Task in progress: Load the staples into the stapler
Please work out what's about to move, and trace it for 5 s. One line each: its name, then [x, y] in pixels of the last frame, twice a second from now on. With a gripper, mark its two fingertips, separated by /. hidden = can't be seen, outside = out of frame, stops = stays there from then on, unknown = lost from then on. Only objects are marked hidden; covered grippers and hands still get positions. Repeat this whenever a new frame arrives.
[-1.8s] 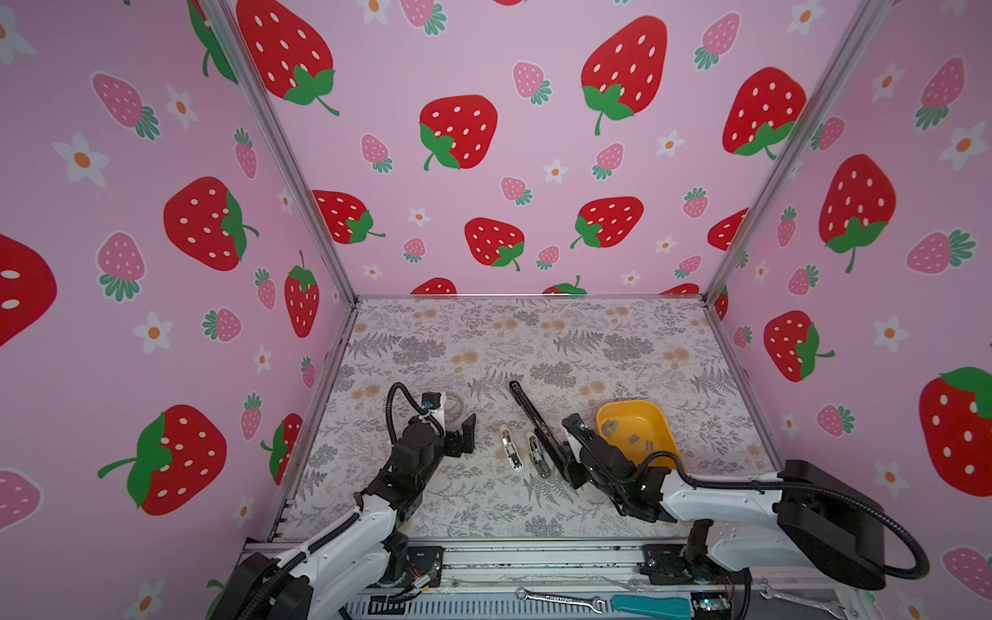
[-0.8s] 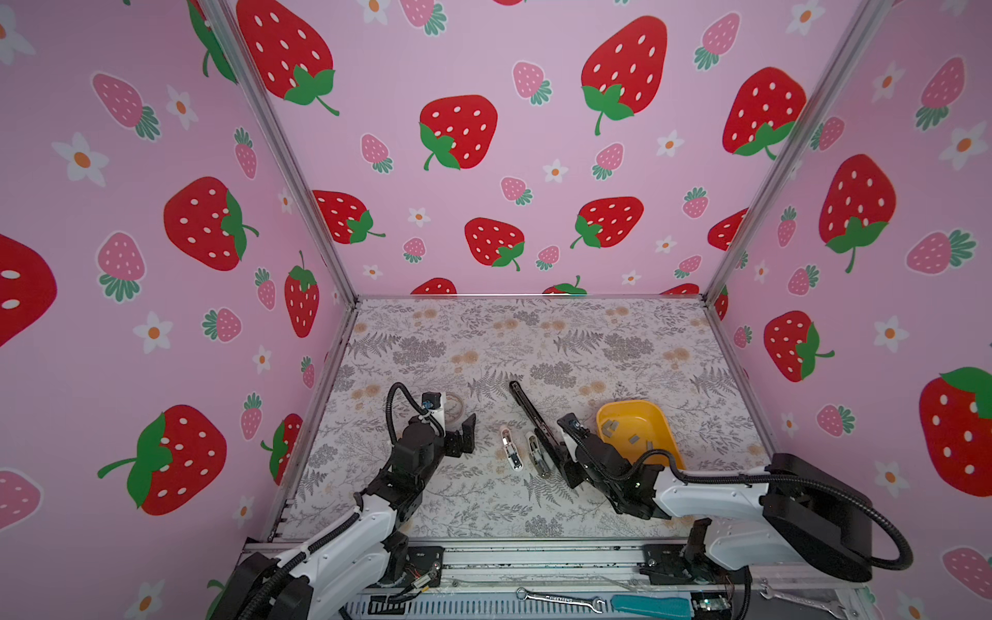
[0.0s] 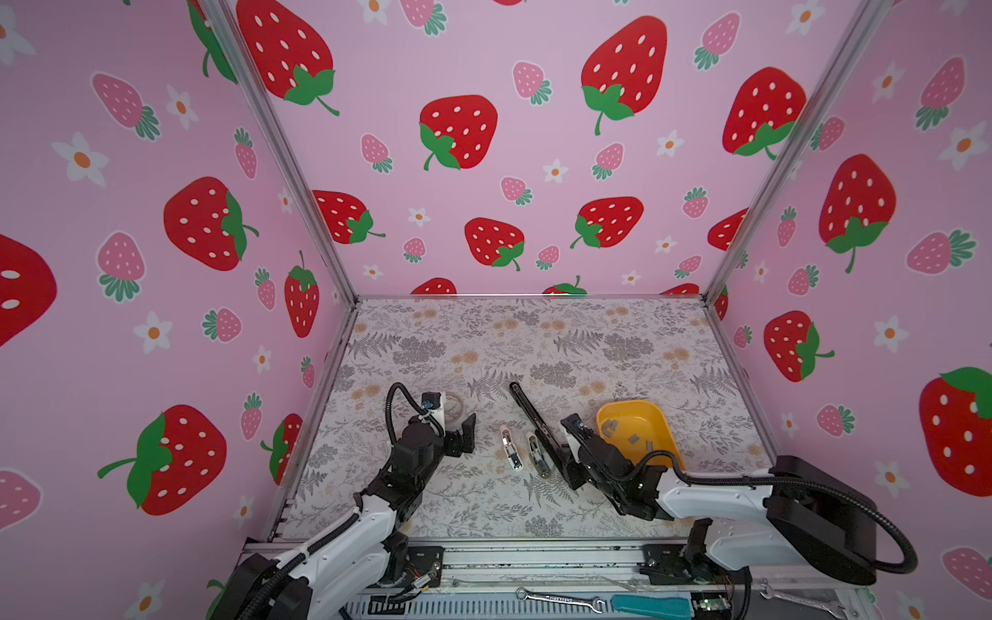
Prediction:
left gripper: [439, 412]/[474, 414] [439, 412]/[474, 414] [439, 411]/[474, 412] [439, 400]/[473, 401] [429, 389]/[463, 388] [427, 391]/[460, 389] [429, 390]/[461, 390] [432, 389]/[465, 389] stops
right gripper: [558, 450]/[563, 446] [558, 451]/[563, 448] [569, 444]/[577, 439] [609, 412]/[617, 411] [625, 418]/[633, 416] [619, 421]/[627, 418] [607, 423]/[615, 420] stops

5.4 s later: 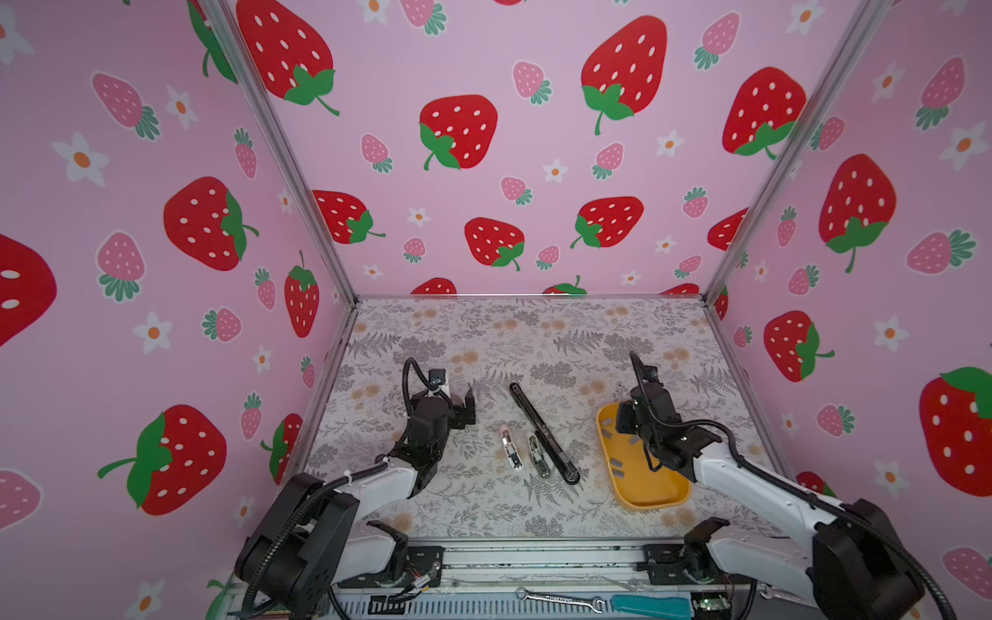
left gripper: [437, 386]/[471, 384] [437, 395]/[473, 396] [439, 408]/[474, 410] [443, 410]/[478, 412] stops
right gripper: [620, 405]/[623, 403] [590, 415]/[593, 413] [551, 438]/[554, 437] [537, 450]/[540, 449] [536, 451]/[539, 450] [536, 451]/[539, 450] [535, 452]/[538, 450] [535, 453]/[538, 451] [535, 453]/[539, 452] [536, 454]/[542, 452] [546, 448]/[559, 443]

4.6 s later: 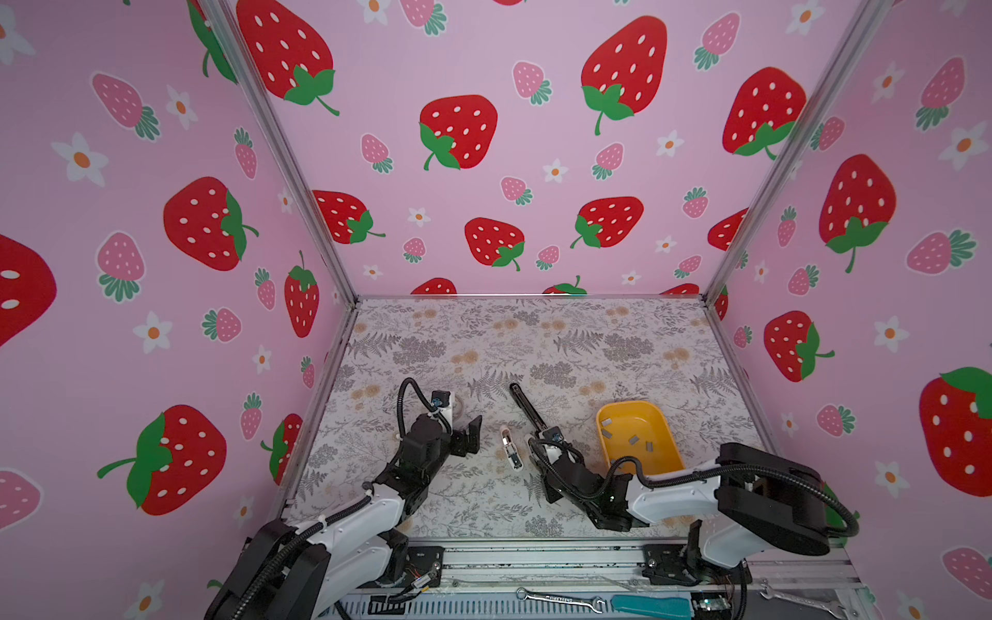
right gripper: [536, 454]/[543, 451] [550, 445]/[565, 440] [567, 435]/[592, 429] [589, 423]/[622, 419] [613, 418]/[640, 417] [623, 420]/[639, 419] [611, 422]/[623, 419] [606, 423]/[617, 420] [608, 427]/[617, 423] [608, 429]/[615, 426] [602, 432]/[610, 429]

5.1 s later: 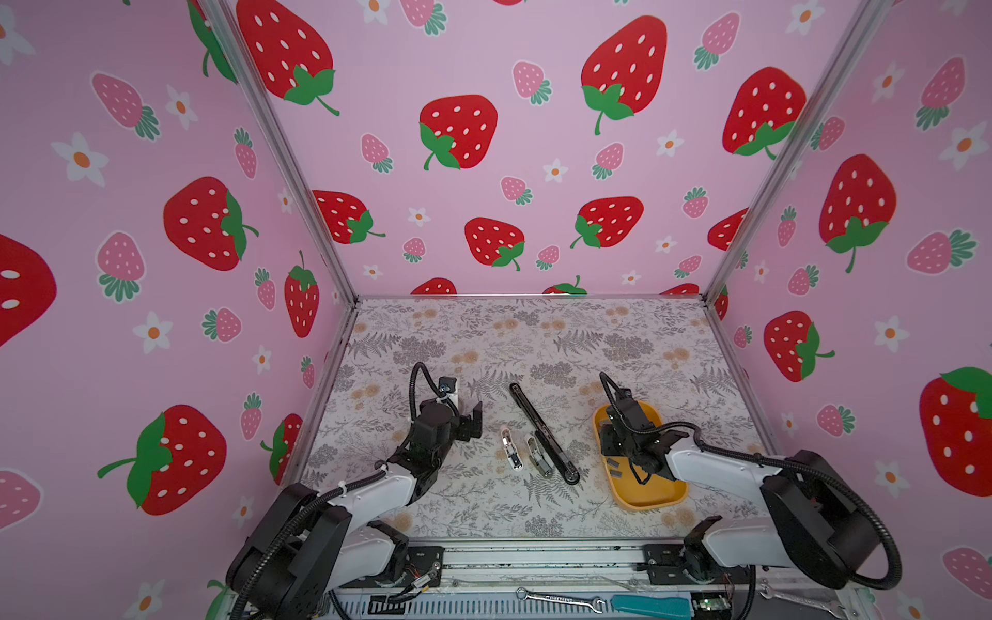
yellow plastic tray: [640, 456] [639, 453] [630, 454] [623, 452] stops
silver staple strip: [612, 463] [609, 460] [603, 462] [596, 458] stops
left gripper: [446, 398]/[481, 401] [446, 398]/[481, 401] [446, 398]/[481, 401] [448, 398]/[482, 401] [448, 397]/[482, 400] [451, 387]/[483, 390] [454, 374]/[485, 377] [458, 369]/[490, 372] stops
right gripper: [601, 432]/[609, 429] [598, 429]/[606, 426] [592, 427]/[601, 424] [586, 420]/[595, 417] [595, 425]/[604, 422] [590, 424]/[599, 421] [580, 420]/[589, 417] [574, 419]/[584, 415] [589, 421]/[598, 418] stops

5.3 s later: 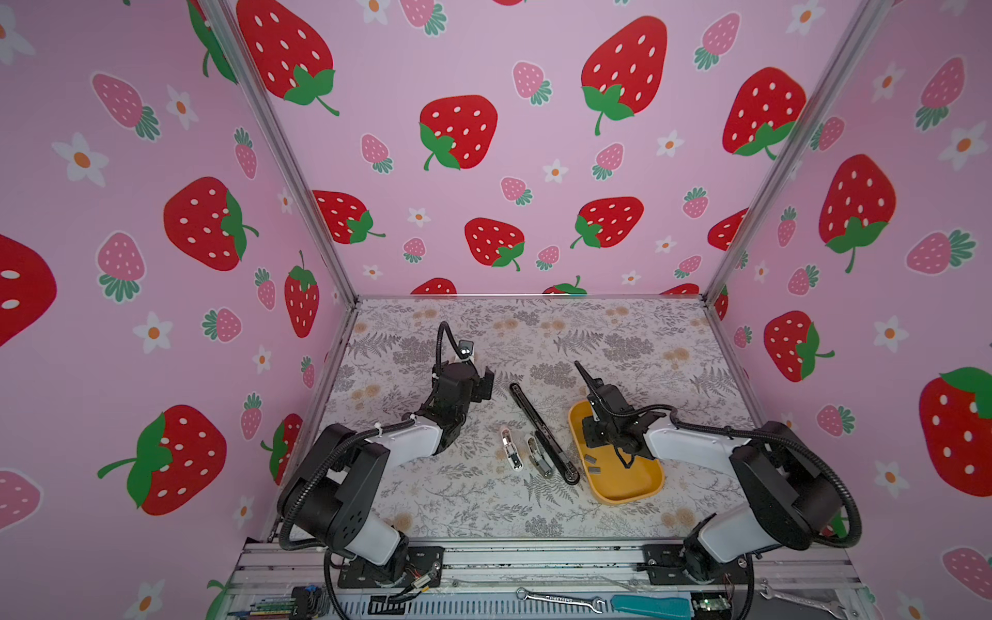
left gripper: [462, 366]/[493, 369] [460, 367]/[491, 370] [460, 367]/[491, 370] [460, 367]/[491, 370] [460, 367]/[491, 370] [452, 380]/[485, 383] [440, 399]/[475, 401] [426, 417]/[463, 417] stops
right gripper: [583, 426]/[591, 423] [583, 434]/[591, 431] [583, 432]/[591, 429] [585, 437]/[591, 434] [586, 439]/[589, 436] [575, 432]/[578, 429] [558, 422]/[561, 419] [499, 446]/[502, 443] [500, 448]/[503, 445] [504, 451]/[507, 448] [505, 455]/[508, 452]

